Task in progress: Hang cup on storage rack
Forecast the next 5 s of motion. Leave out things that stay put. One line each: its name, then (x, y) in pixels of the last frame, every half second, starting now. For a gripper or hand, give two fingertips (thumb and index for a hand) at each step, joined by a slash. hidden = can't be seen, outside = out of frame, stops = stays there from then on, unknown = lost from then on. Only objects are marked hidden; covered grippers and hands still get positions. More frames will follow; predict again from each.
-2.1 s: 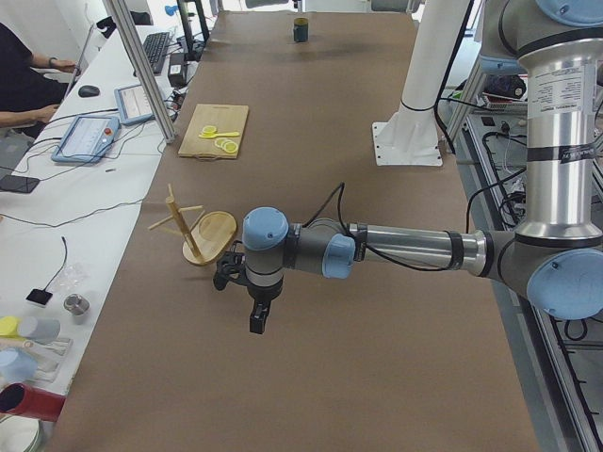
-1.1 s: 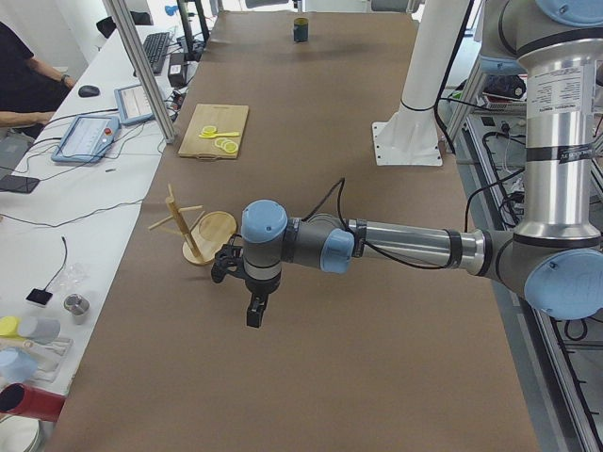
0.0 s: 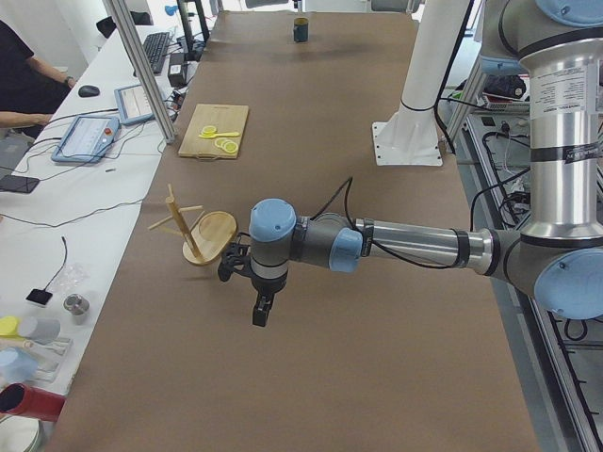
dark teal cup: (301, 30) (301, 30) (301, 30) (301, 30) (301, 30) (301, 30) (300, 30) (299, 30) (289, 32) (261, 35) (257, 61)
hand on the left: (54, 115)/(55, 119) (54, 115)/(55, 119) (54, 115)/(55, 119) (54, 113)/(56, 116) (58, 100)/(61, 104) (62, 87)/(66, 91) (66, 74)/(72, 79) (74, 67)/(80, 71) (78, 61)/(83, 65) (73, 57)/(79, 62) (78, 68)/(84, 71)
robot's left gripper: (262, 322)/(273, 291) (262, 318)/(272, 287) (259, 314)/(270, 284) (260, 316)/(271, 285) (261, 318)/(272, 287) (262, 318)/(272, 287) (261, 318)/(272, 287) (261, 317)/(272, 286) (261, 316)/(271, 285) (260, 312)/(271, 281) (262, 307)/(272, 276)
robot's right gripper: (296, 8)/(299, 1) (298, 6)/outside (299, 9)/(302, 2) (299, 14)/(302, 8) (299, 17)/(303, 10) (301, 22)/(304, 16) (301, 24)/(303, 18) (302, 24)/(302, 24) (285, 18)/(285, 18) (257, 23)/(257, 23) (252, 65)/(252, 65)

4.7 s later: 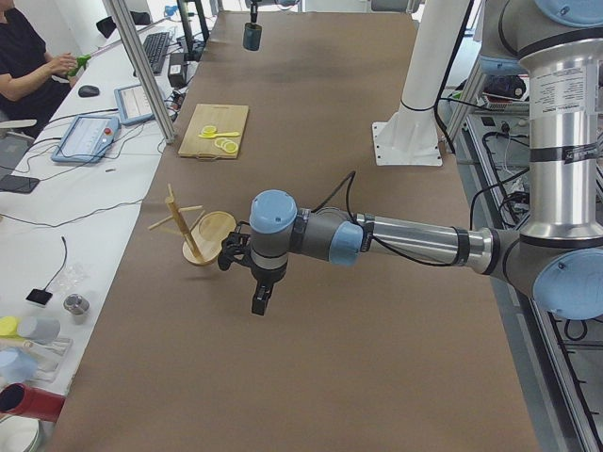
dark teal cup: (252, 37) (259, 73) (267, 108) (270, 117) (271, 122) (272, 127) (272, 131) hidden hidden (272, 131) (272, 131)
hand on the left: (72, 56)/(77, 61) (82, 75)/(88, 76) (91, 93)/(98, 91) (91, 94)/(98, 92) (91, 94)/(98, 92) (91, 94)/(98, 92) (90, 95)/(97, 93) (75, 101)/(79, 102) (60, 107)/(62, 111) stops
hand on the right: (74, 73)/(76, 77) (74, 75)/(77, 79) (74, 77)/(77, 81) (68, 78)/(66, 84) (93, 66)/(94, 69) (122, 53)/(127, 52) (147, 41)/(156, 38) (116, 53)/(123, 53) (85, 65)/(90, 68) (79, 66)/(84, 70) (80, 65)/(85, 67)
robot's left gripper: (261, 310)/(272, 279) (262, 307)/(273, 276) (264, 310)/(274, 279) (265, 312)/(275, 281) (265, 314)/(275, 282) (261, 303)/(272, 272) (254, 242)/(271, 215) (257, 172)/(278, 153) (263, 150)/(283, 137) (266, 151)/(286, 142) (273, 145)/(292, 137)
robot's right gripper: (252, 34)/(252, 34) (256, 78)/(256, 78) (266, 103)/(265, 102) (270, 112)/(270, 112) (272, 120)/(271, 120) (272, 124)/(268, 119) (260, 108)/(257, 99) (247, 80)/(247, 73) (248, 65)/(250, 58) (252, 57)/(255, 50) (253, 56)/(256, 49)

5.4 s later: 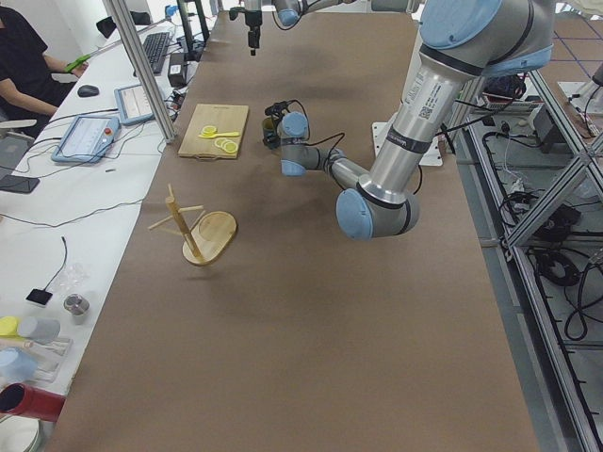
dark teal cup: (272, 131) (272, 131) (272, 131) (272, 131) (272, 131) (272, 131) (270, 129) (258, 118) (244, 104) (220, 101) (195, 111)
robot's left gripper: (269, 141)/(288, 132) (263, 138)/(282, 130) (262, 140)/(280, 132) (264, 142)/(282, 134) (265, 141)/(282, 134) (269, 140)/(278, 137) (272, 139)/(276, 137) (272, 124)/(275, 121) (260, 114)/(263, 111) (230, 118)/(232, 112) (213, 123)/(213, 116)

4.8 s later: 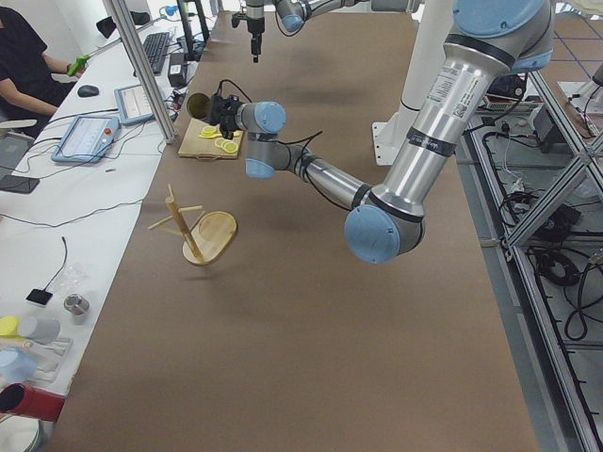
dark teal cup: (200, 106) (186, 119) (172, 129) (159, 134) (165, 141) (170, 152) (174, 164) (176, 175) (177, 185) (173, 193) (171, 198)
robot's left gripper: (218, 121)/(219, 115) (205, 127)/(204, 121) (194, 134)/(191, 129) (178, 136)/(175, 132) (183, 142)/(180, 139) (191, 149)/(188, 146) (194, 161)/(191, 159) (197, 173)/(194, 171) (197, 182)/(193, 181) (198, 187)/(194, 185) (205, 189)/(193, 183)

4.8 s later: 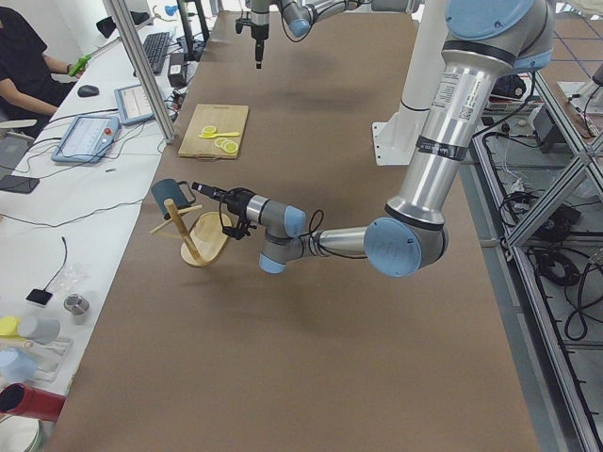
robot's left gripper: (201, 188)/(193, 184) (209, 186)/(195, 180) (222, 177)/(209, 169) (227, 146)/(220, 124) (214, 136)/(218, 101) (178, 199)/(180, 157) (161, 285)/(165, 247) (187, 318)/(193, 283) (214, 309)/(218, 275) (223, 311)/(225, 277) (232, 311)/(232, 276)
robot's right gripper: (259, 69)/(261, 61) (260, 70)/(262, 61) (262, 70)/(264, 62) (266, 64)/(268, 55) (271, 41)/(273, 31) (279, 27)/(281, 18) (281, 25)/(284, 16) (280, 24)/(283, 15) (280, 22)/(284, 15) (282, 16)/(287, 10) (282, 12)/(288, 6)

